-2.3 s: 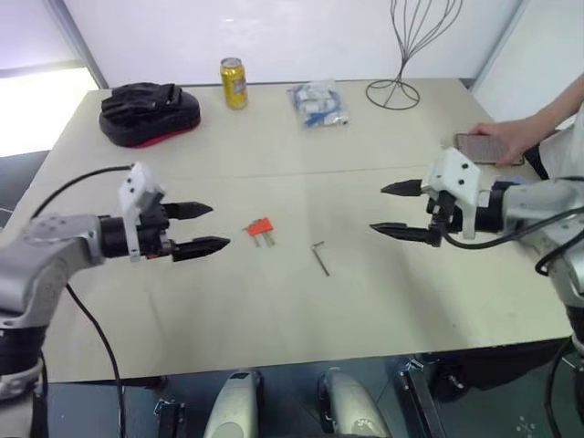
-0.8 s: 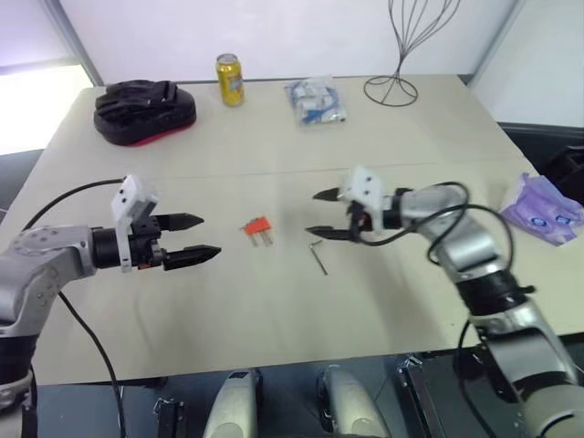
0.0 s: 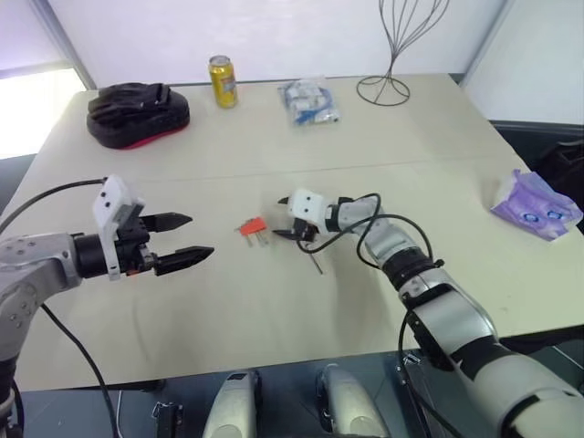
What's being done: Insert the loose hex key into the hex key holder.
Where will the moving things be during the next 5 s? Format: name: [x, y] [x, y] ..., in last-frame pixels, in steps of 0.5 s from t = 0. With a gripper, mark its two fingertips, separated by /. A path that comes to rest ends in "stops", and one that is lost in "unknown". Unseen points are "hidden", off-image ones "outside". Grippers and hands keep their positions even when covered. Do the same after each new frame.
orange hex key holder: [252, 227] [250, 228] [247, 229] [251, 221] [263, 191] [266, 160] [264, 172] [266, 172] [268, 170] [271, 172] [263, 178]
left gripper: [193, 219]/[214, 249] [193, 219]/[216, 249] [194, 220]/[217, 249] [195, 220]/[219, 248] [219, 192]/[241, 217] [256, 156]/[275, 184] [263, 154]/[279, 183] [265, 163]/[275, 178] [266, 166]/[273, 175] [268, 168]/[276, 177] [261, 174]/[269, 183]
right gripper: [277, 202]/[272, 232] [267, 208]/[260, 236] [260, 212]/[252, 239] [260, 212]/[254, 229] [272, 183]/[271, 199] [277, 148]/[279, 169] [273, 161]/[276, 181] [275, 162]/[277, 182] [276, 158]/[279, 180] [277, 151]/[281, 194] [289, 179]/[289, 218]

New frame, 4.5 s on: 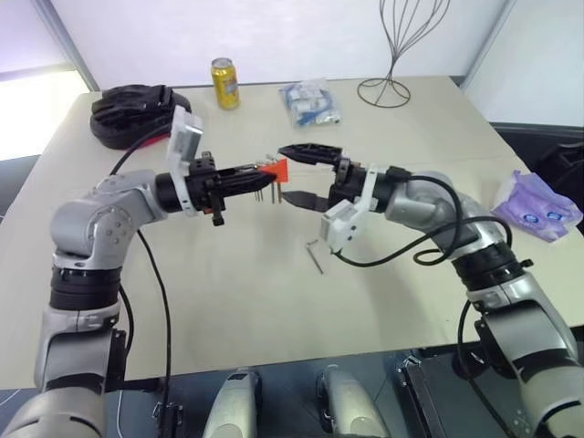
orange hex key holder: [271, 172] [263, 178] [255, 185] [248, 189] [242, 186] [251, 185] [262, 179] [266, 174] [269, 171] [270, 168] [271, 165]
silver hex key: [313, 255] [313, 255] [313, 255] [313, 255] hidden [334, 113] [311, 112] [292, 120] [280, 123] stops
left gripper: [268, 168]/[276, 177] [261, 174]/[269, 183] [254, 181]/[261, 189] [247, 186]/[254, 194] [241, 183]/[248, 191] [250, 183]/[257, 190] [262, 176]/[270, 184] [265, 172]/[273, 179] [268, 168]/[276, 176] [268, 165]/[277, 174] [269, 162]/[277, 171]
right gripper: [277, 151]/[281, 194] [289, 179]/[289, 218] [300, 207]/[296, 241] [306, 231]/[301, 260] [299, 239]/[299, 254] [319, 155]/[317, 161] [310, 92]/[305, 97] [290, 100]/[286, 105] [277, 102]/[273, 108] stops

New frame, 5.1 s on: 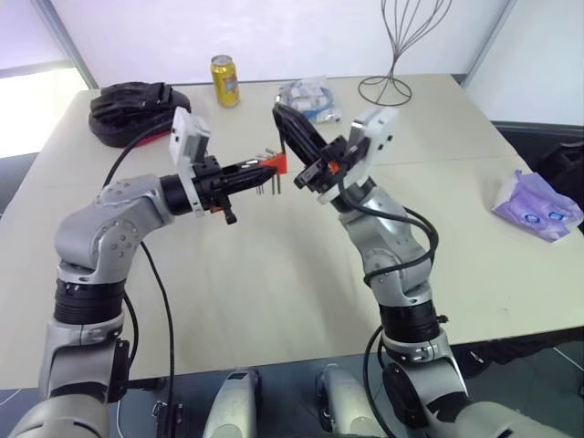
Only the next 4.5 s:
orange hex key holder: [271, 165] [271, 165] [271, 165] [272, 162] [273, 159] [278, 163] [317, 203] [324, 224] [321, 239] [318, 251]
silver hex key: [280, 124] [280, 124] [280, 124] [280, 125] [281, 129] [290, 159] [328, 207] [334, 228] [332, 241] [329, 252]
left gripper: [269, 162]/[277, 170] [269, 162]/[277, 170] [269, 162]/[278, 169] [270, 159]/[279, 167] [271, 156]/[279, 163] [275, 160]/[284, 167] [314, 200]/[322, 206] [303, 208]/[315, 218] [278, 207]/[295, 221] [256, 206]/[276, 230]
right gripper: [277, 103]/[273, 109] [277, 103]/[272, 109] [277, 103]/[272, 110] [277, 104]/[271, 110] [279, 106]/[272, 112] [341, 158]/[315, 176] [383, 166]/[353, 195] [386, 174]/[358, 206] [382, 186]/[356, 219] [383, 212]/[364, 247]

